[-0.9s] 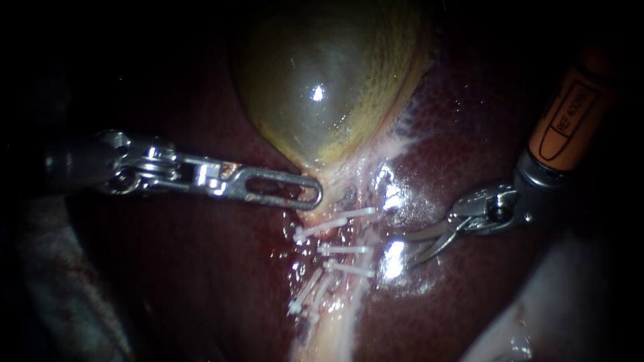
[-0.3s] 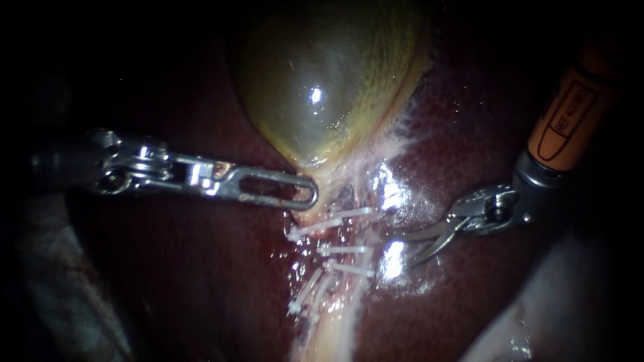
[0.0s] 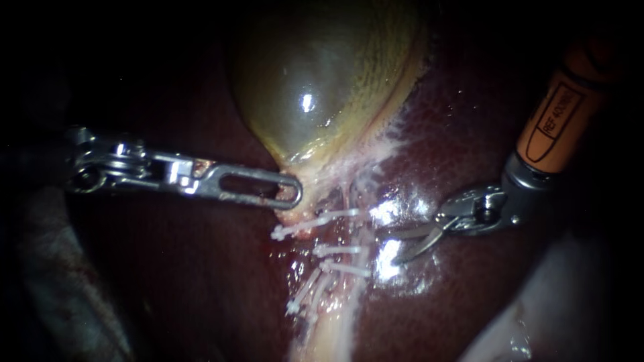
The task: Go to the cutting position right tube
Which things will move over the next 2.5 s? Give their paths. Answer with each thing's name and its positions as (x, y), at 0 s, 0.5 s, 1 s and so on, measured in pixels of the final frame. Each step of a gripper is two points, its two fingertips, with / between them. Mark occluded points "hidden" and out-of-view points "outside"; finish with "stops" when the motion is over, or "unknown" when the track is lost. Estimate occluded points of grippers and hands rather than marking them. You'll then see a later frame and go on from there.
left gripper: (301, 193)/(298, 187) (297, 201)/(294, 195) (297, 206)/(294, 200) (298, 208)/(294, 201) stops
right gripper: (376, 234)/(388, 265) (359, 234)/(370, 261) (346, 233)/(356, 260) (340, 235)/(347, 261) (334, 236)/(337, 261) (328, 237)/(328, 261)

